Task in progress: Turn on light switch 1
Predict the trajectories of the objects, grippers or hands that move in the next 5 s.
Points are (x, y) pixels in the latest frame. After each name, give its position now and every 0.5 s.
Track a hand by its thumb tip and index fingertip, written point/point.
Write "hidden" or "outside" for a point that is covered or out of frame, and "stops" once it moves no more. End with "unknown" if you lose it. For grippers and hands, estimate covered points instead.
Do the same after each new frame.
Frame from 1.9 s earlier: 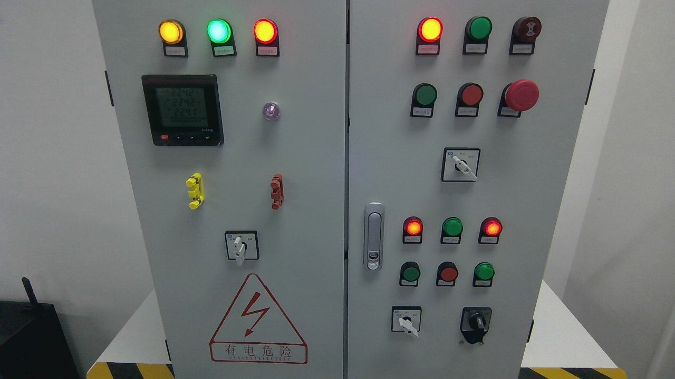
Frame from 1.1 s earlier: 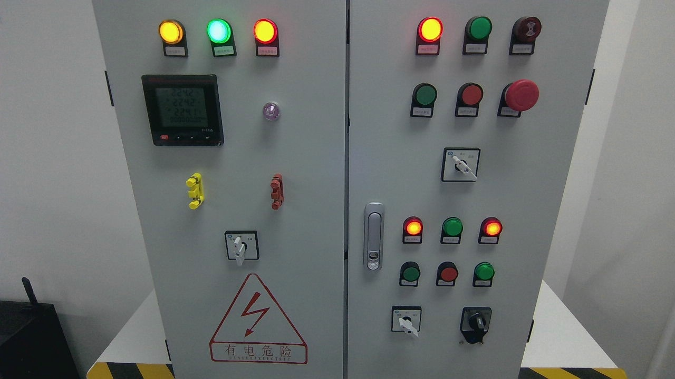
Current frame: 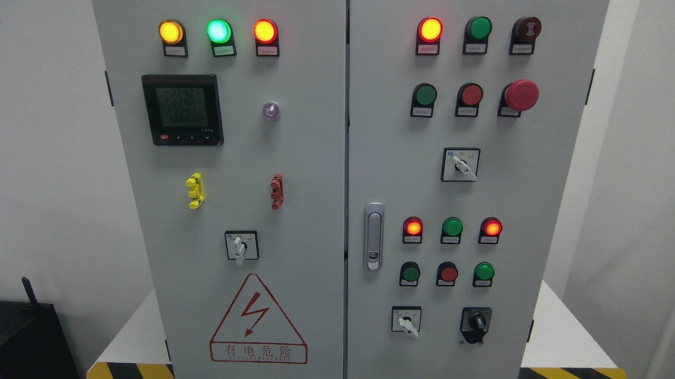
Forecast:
dark five-fingered robot hand: outside outside outside outside outside outside outside outside outside (177, 362)/(160, 354) (205, 337)/(188, 333)

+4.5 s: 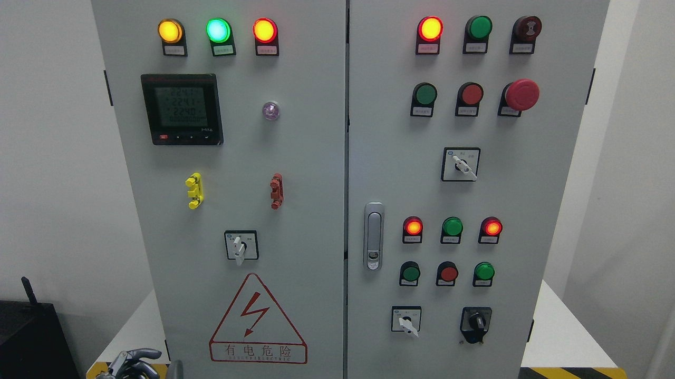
dark five-fingered robot hand: (177, 362)/(160, 354) (206, 336)/(189, 332) (234, 311)/(217, 311) (251, 288)/(234, 291) (256, 274)/(238, 280) (255, 268)/(238, 275) (250, 259)/(235, 265) (246, 251)/(233, 258) stops

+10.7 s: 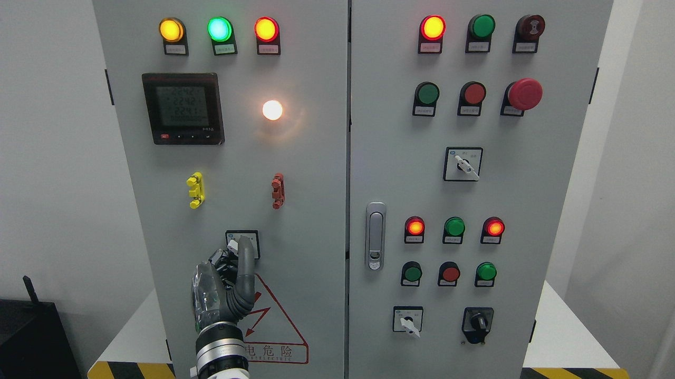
dark five-fingered robot hand: (245, 238)/(229, 251) (250, 240)/(228, 255) (245, 253)/(223, 266) (239, 275)/(215, 282) outside outside outside outside outside outside outside

